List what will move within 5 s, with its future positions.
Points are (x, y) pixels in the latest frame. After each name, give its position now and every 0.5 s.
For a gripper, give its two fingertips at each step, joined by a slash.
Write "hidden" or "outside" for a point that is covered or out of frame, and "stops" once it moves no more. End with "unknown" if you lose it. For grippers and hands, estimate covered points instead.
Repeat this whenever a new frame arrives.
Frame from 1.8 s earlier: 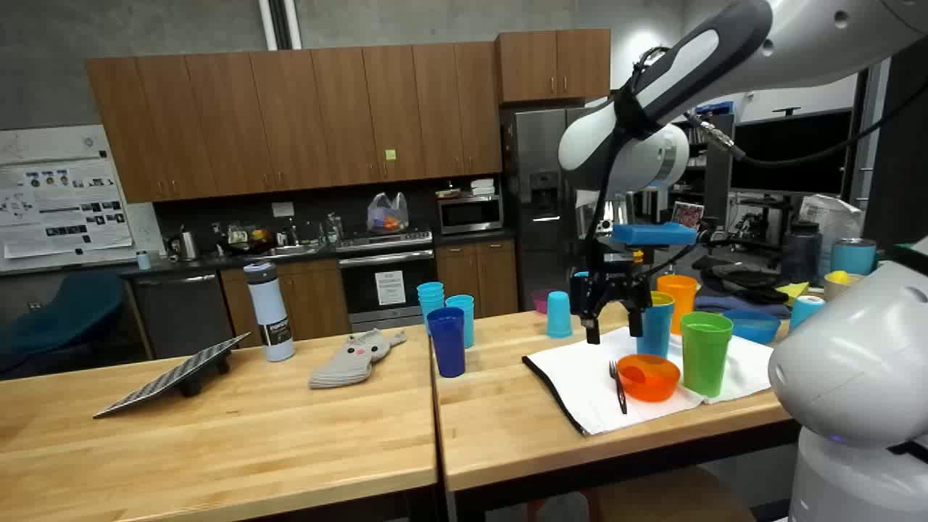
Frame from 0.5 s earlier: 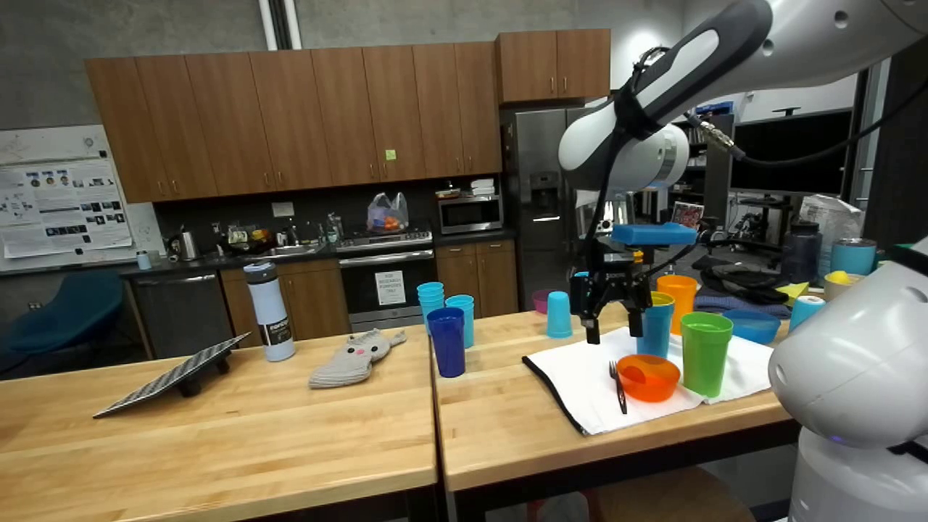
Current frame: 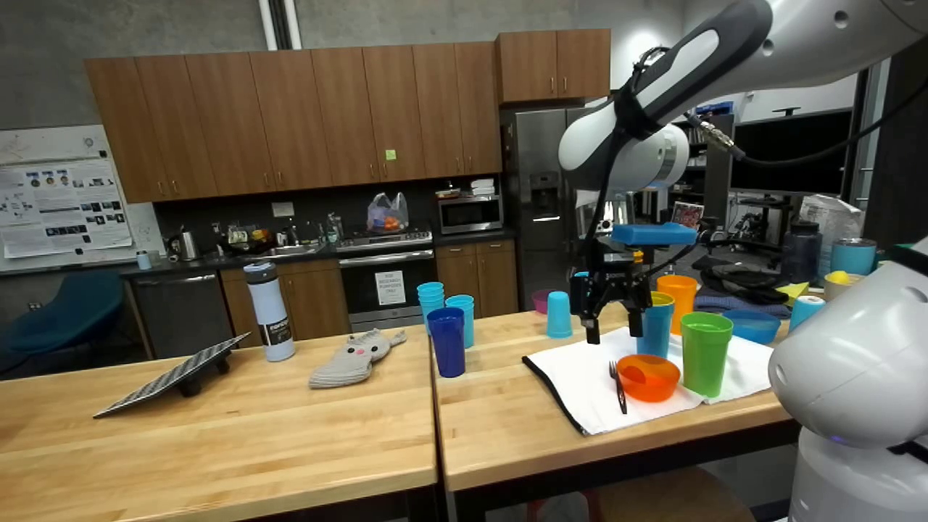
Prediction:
gripper: (634, 340)/(595, 346) (634, 340)/(595, 346) (706, 319)/(679, 337) (644, 255)/(630, 274) (587, 240)/(582, 256) (573, 243)/(575, 255) (555, 244)/(563, 256) (516, 234)/(534, 244) (487, 237)/(514, 245) (486, 256)/(521, 257) (498, 268)/(530, 267)

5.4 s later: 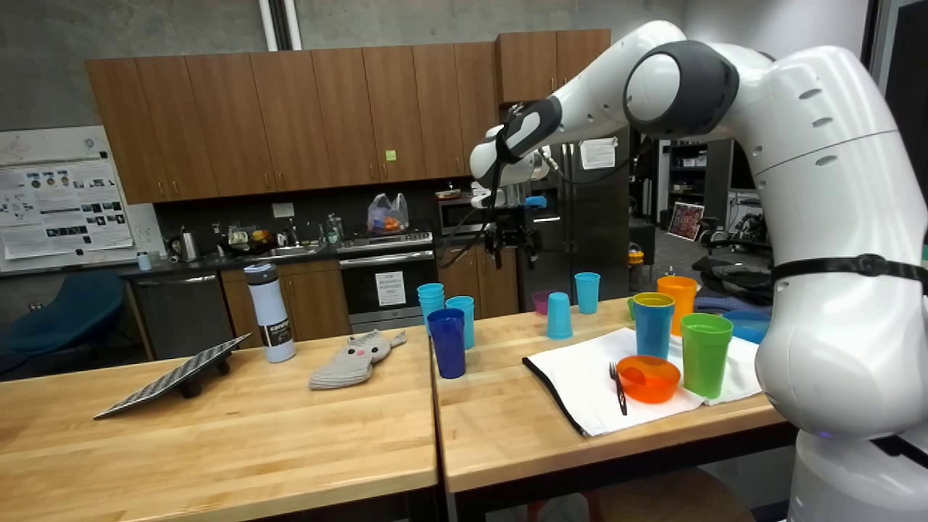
gripper: (501, 269)/(531, 270) (491, 266)/(520, 269) (471, 284)/(501, 286) (466, 293)/(495, 295) (469, 295)/(498, 296) (467, 294)/(493, 297) (462, 294)/(487, 299) (462, 299)/(486, 304) (455, 308)/(480, 312) (458, 317)/(473, 319) (468, 313)/(470, 313)

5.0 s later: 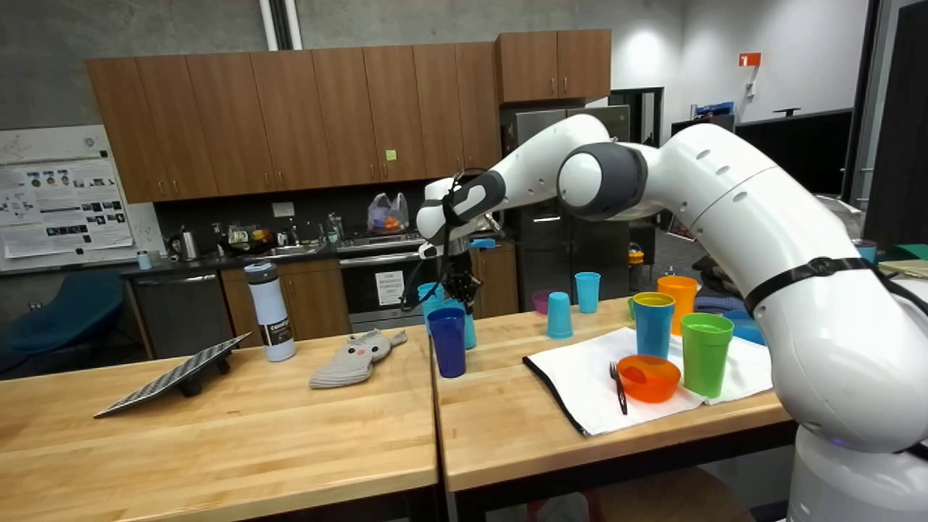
stack of light blue cups: (460, 322) (461, 295) (470, 260) (497, 234) (509, 250) (507, 253) (495, 283) (485, 307) (472, 322) (452, 347) (441, 356)
gripper: (468, 313)/(470, 313) (468, 303)/(470, 303) (475, 248)/(477, 248) (508, 222)/(510, 223) (516, 242)/(517, 243) (515, 241)/(517, 241) (507, 268)/(509, 269) (490, 299)/(492, 300) (482, 305)/(484, 305) (457, 336)/(460, 336) (447, 344)/(450, 344)

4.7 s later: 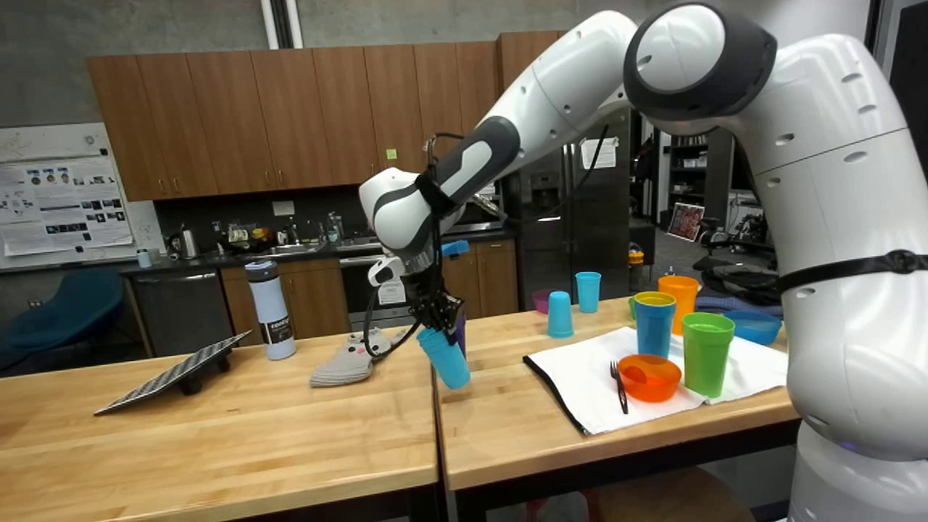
stack of light blue cups: (445, 357) (440, 355) (442, 349) (444, 351) (451, 349) (458, 351) (461, 349) (469, 356) (477, 362) stops
gripper: (451, 343)/(454, 343) (445, 342)/(448, 342) (449, 338)/(451, 338) (450, 341)/(453, 341) (457, 339)/(459, 340) (468, 340)/(470, 340) (471, 340)/(473, 341) (478, 347)/(481, 347) (482, 351)/(491, 353) (482, 351)/(491, 353) (471, 345)/(494, 348)

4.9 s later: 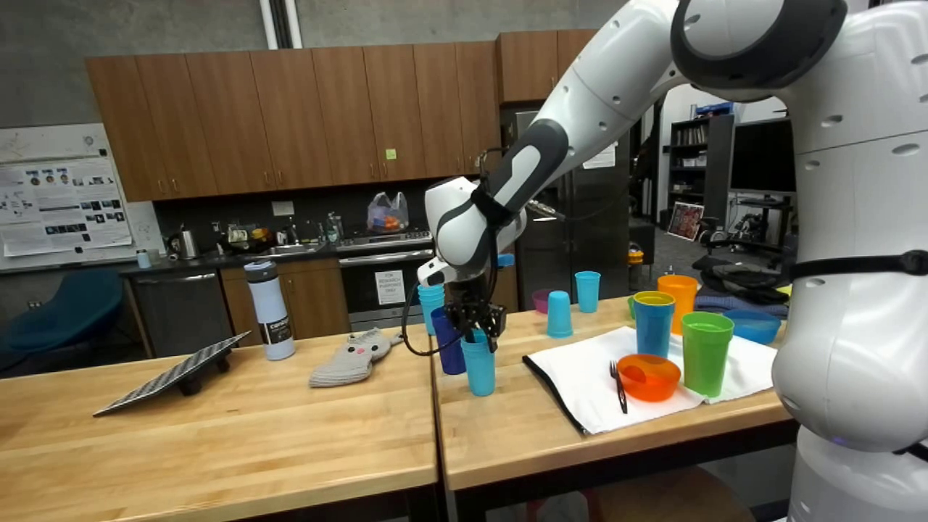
gripper: (473, 347)/(493, 351) (472, 305)/(509, 305) (492, 267)/(526, 272) (491, 271)/(524, 278) (478, 291)/(513, 292) (480, 297)/(515, 293) (460, 299)/(496, 299) (431, 318)/(467, 318) (433, 315)/(469, 317) (442, 311)/(478, 312) (420, 315)/(456, 318)

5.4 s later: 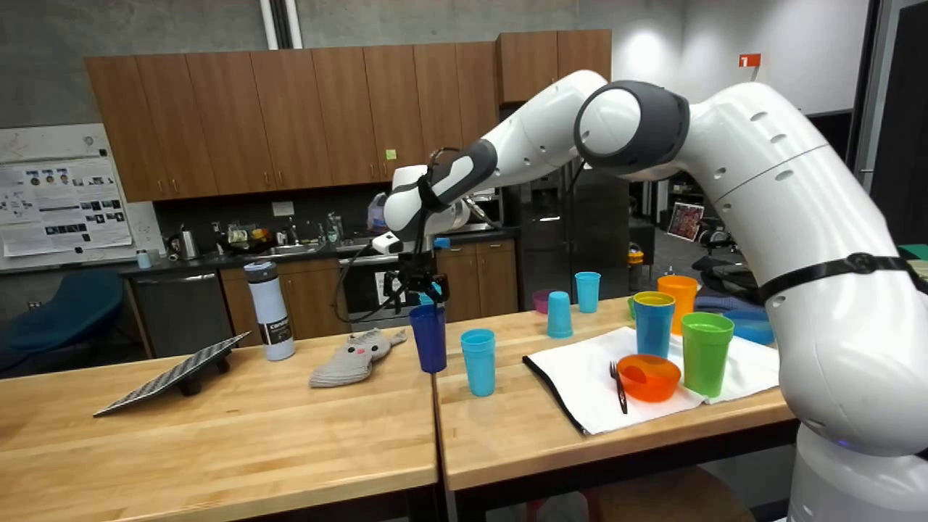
gripper: (401, 314)/(435, 317) (377, 315)/(405, 318) (391, 319)/(418, 321) (393, 321)/(421, 323) (393, 323)/(423, 326) (405, 335)/(435, 338) (408, 345)/(438, 349) (392, 341)/(420, 349) (394, 339)/(419, 349) (403, 341)/(427, 350) (412, 337)/(435, 346)

